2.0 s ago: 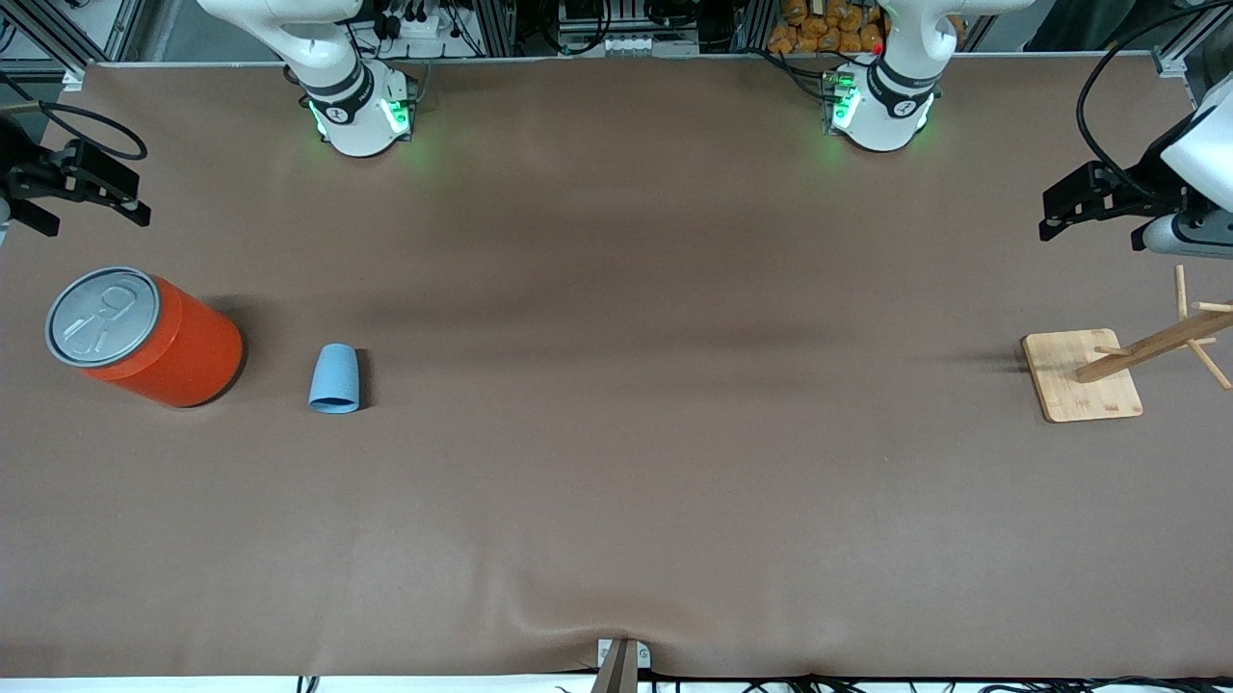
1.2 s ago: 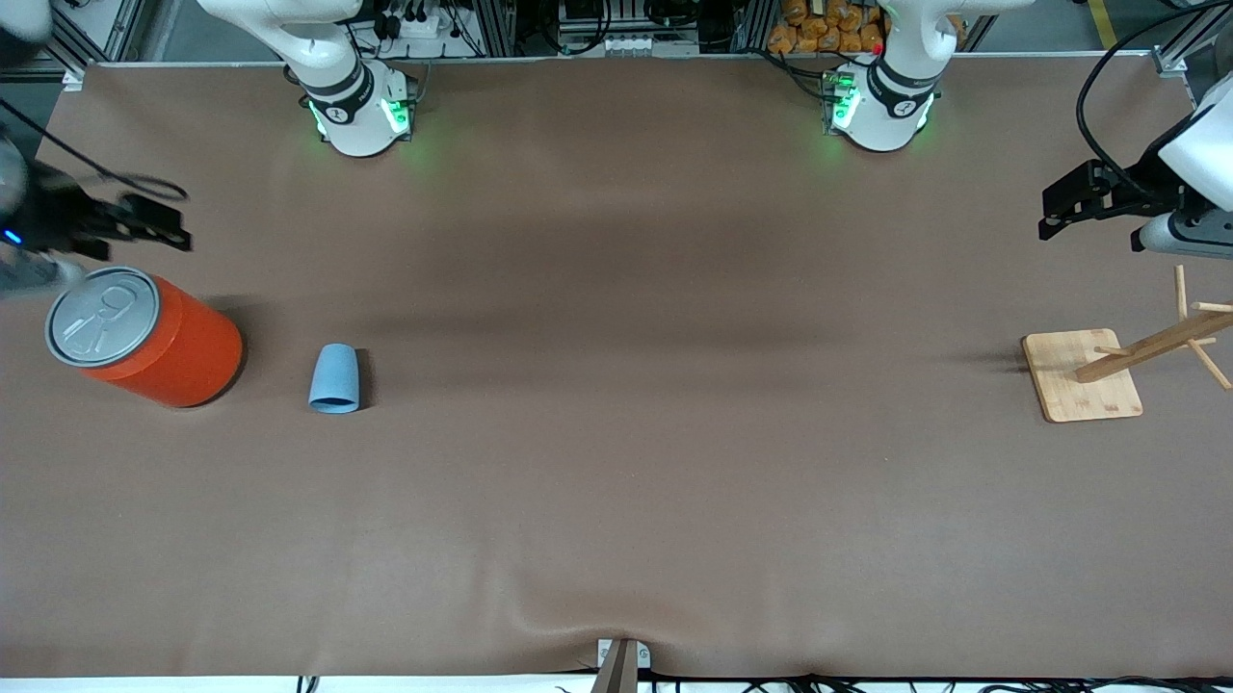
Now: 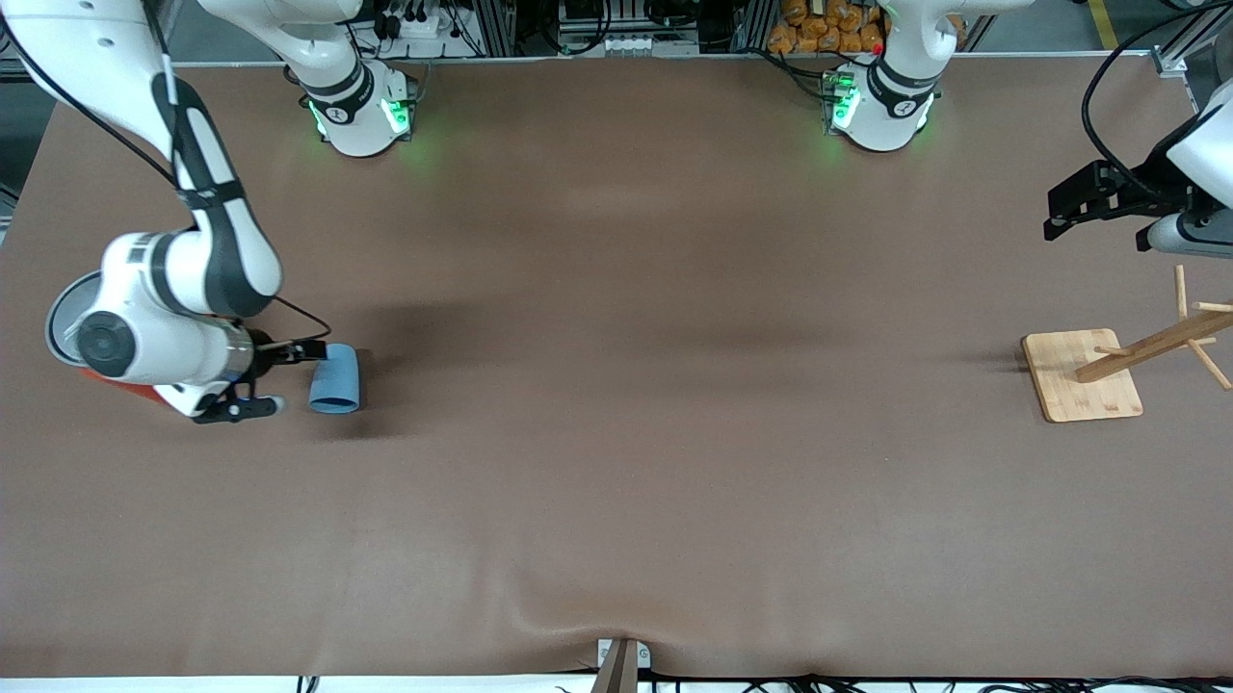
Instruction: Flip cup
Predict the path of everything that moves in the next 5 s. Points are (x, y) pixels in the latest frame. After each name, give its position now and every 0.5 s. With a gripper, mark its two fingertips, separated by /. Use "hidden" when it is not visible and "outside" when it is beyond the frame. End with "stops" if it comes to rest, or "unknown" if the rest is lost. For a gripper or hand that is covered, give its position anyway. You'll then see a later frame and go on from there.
light blue cup: (335, 379) (338, 379) (341, 379) (454, 393) (587, 407) (648, 344) stops
robot's left gripper: (1049, 234)/(1134, 243) (1048, 234)/(1133, 243) (1049, 234)/(1134, 243) (1048, 234)/(1133, 243) (1049, 234)/(1134, 243) (1049, 234)/(1134, 243) (1058, 236)/(1142, 244) (995, 281)/(1051, 290) (842, 324)/(888, 326) (755, 342)/(798, 337) (707, 338)/(744, 330)
robot's right gripper: (269, 361)/(320, 354) (299, 381)/(347, 374) (315, 385)/(355, 376) (404, 404)/(444, 380) (556, 422)/(581, 382) (650, 363)/(652, 324) (652, 358)/(652, 320) (650, 365)/(650, 320) (650, 367)/(650, 322) (636, 358)/(638, 311) (559, 330)/(573, 275)

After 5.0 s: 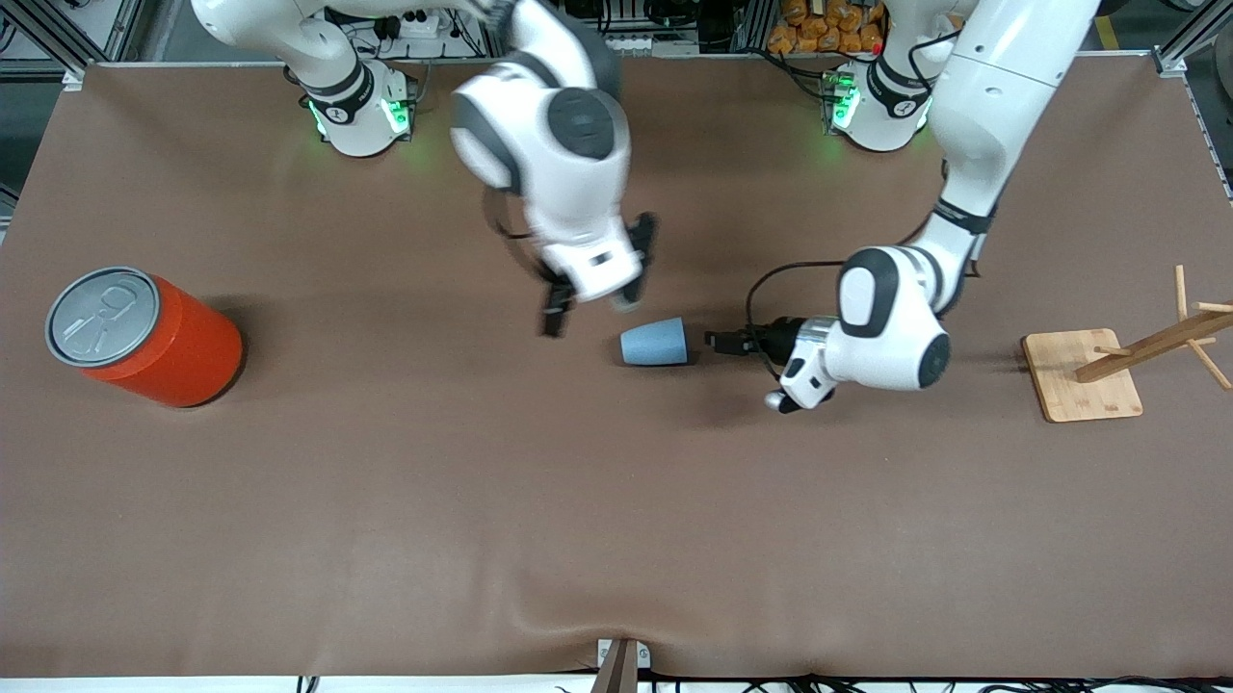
light blue cup: (655, 345) (655, 344) (655, 342) (677, 355) (727, 388) (866, 417) (932, 418) (926, 413) (918, 405) stops
robot's left gripper: (705, 338)/(742, 330) (646, 335)/(681, 325) (645, 339)/(672, 330) (653, 348)/(662, 345) (715, 394)/(717, 394) (853, 425)/(856, 425) (918, 421)/(922, 420) (912, 420)/(915, 420) (907, 416)/(910, 416) (898, 412)/(934, 408) (932, 379)/(997, 374)
robot's right gripper: (554, 331)/(569, 276) (302, 393)/(360, 337) (72, 370)/(154, 323) (23, 263)/(103, 260) (90, 203)/(161, 209) (49, 200)/(125, 206) (42, 200)/(118, 203) (53, 201)/(129, 201) stops

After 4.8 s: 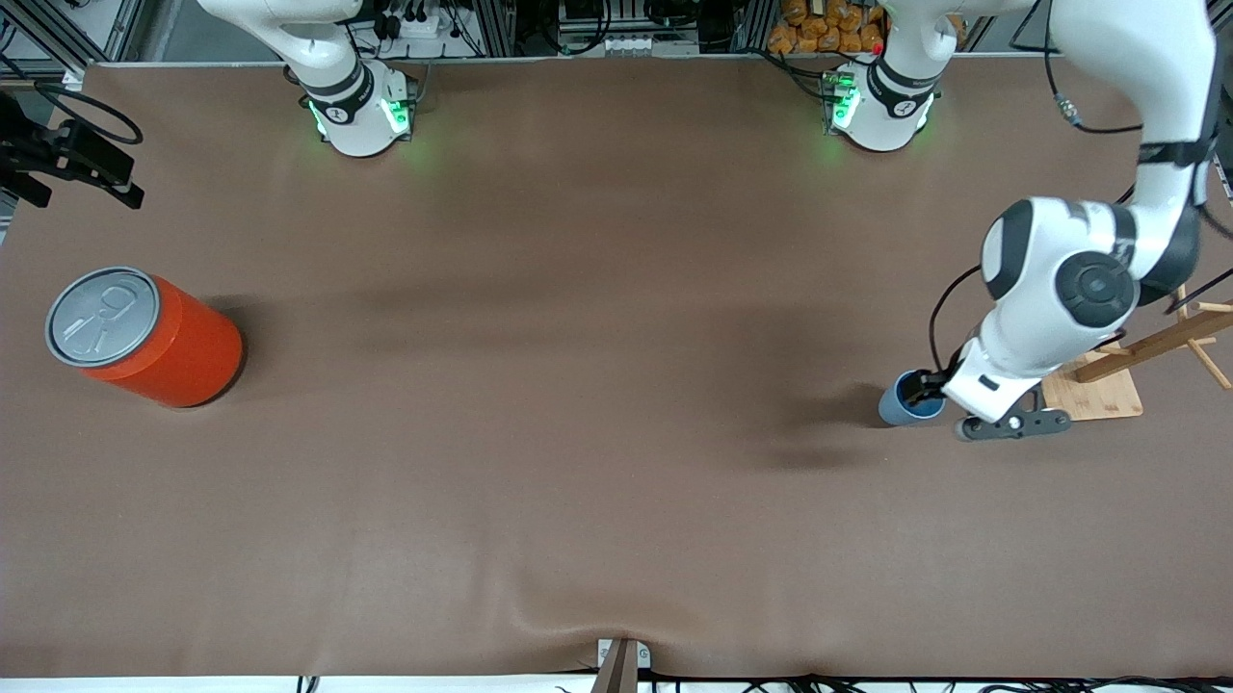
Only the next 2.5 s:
robot's left gripper: (913, 402)/(972, 396) (969, 341)/(1040, 342) (1016, 259)/(1095, 266) (1026, 238)/(1110, 248) stops

